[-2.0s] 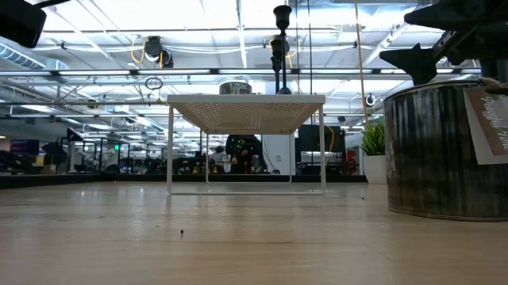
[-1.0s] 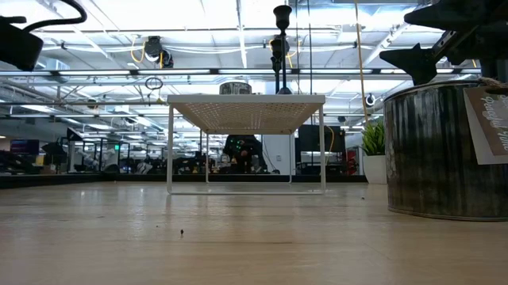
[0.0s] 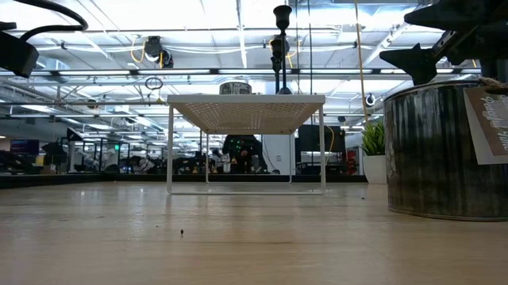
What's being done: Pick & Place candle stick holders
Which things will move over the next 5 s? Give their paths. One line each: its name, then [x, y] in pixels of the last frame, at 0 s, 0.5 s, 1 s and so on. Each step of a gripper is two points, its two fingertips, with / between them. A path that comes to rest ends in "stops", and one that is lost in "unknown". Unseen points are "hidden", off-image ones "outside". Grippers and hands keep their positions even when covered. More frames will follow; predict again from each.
robot's left gripper: outside outside outside outside outside outside outside outside outside [4, 143]/outside [30, 140]/outside

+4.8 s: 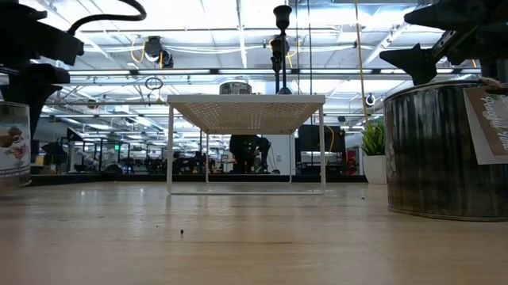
ribbed silver metal candle tin: [5, 146] [25, 108] [71, 55] [126, 37] [182, 43] [216, 63] [226, 74] [225, 78] [220, 81] stops
robot's left gripper: [23, 140]/outside [48, 127]/outside [97, 69]/[71, 50] [141, 43]/[143, 19] [191, 48]/[201, 33] [221, 68]/[232, 61] [229, 79]/[239, 73] [231, 82]/[241, 76] [232, 82]/[242, 77] [229, 78]/[239, 73] [209, 51]/[220, 42]

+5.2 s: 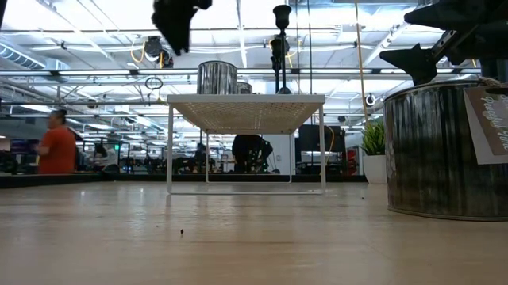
ribbed silver metal candle tin: [217, 81] [219, 81] [222, 81] [225, 81] [229, 82] [233, 82] stops
robot's left gripper: [179, 56]/[187, 54] [182, 80]/[183, 79] [197, 84]/[198, 83] [208, 80]/[209, 80] [179, 77]/[180, 77] [159, 21]/[160, 16] outside [179, 25]/[180, 13] [172, 58]/[173, 47] [150, 68]/[150, 58] [134, 65]/[132, 55]
robot's right gripper: [404, 19]/[381, 54] [404, 19]/[382, 54] [404, 19]/[382, 54] [404, 19]/[382, 54] [404, 19]/[382, 54] [403, 13]/[382, 53] outside/[380, 31] outside/[380, 28] outside/[380, 27] outside/[377, 30] outside/[379, 14]

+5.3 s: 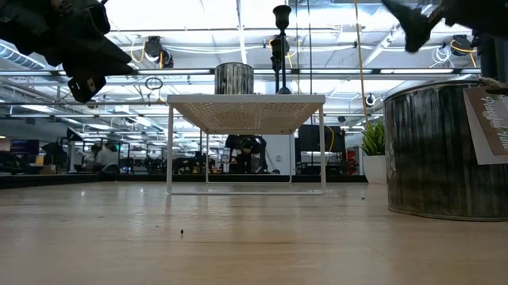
robot's left gripper: [133, 69]/[130, 59] [132, 69]/[130, 59] [130, 74]/[128, 65] [129, 77]/[127, 68] stops
robot's right gripper: outside/[382, 2] outside outside outside/[418, 39] outside/[409, 34] outside/[392, 42] outside/[390, 45] outside/[405, 39] outside/[412, 41] [465, 10]/[403, 79] [449, 29]/[398, 89]

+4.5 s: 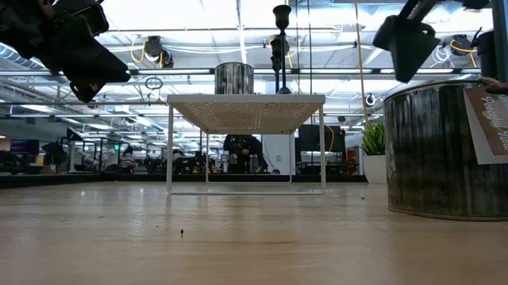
ribbed metal candle tin with brown tag: [456, 150] [456, 150] [456, 150] [462, 150] [470, 148] stops
robot's right gripper: [465, 10]/[403, 79] [449, 29]/[398, 89] [462, 47]/[406, 102] [475, 62]/[413, 116] [459, 60]/[407, 116] [440, 37]/[394, 105] [456, 33]/[404, 106] [454, 32]/[400, 105] [436, 34]/[389, 105] [428, 32]/[385, 104] [398, 45]/[365, 105]

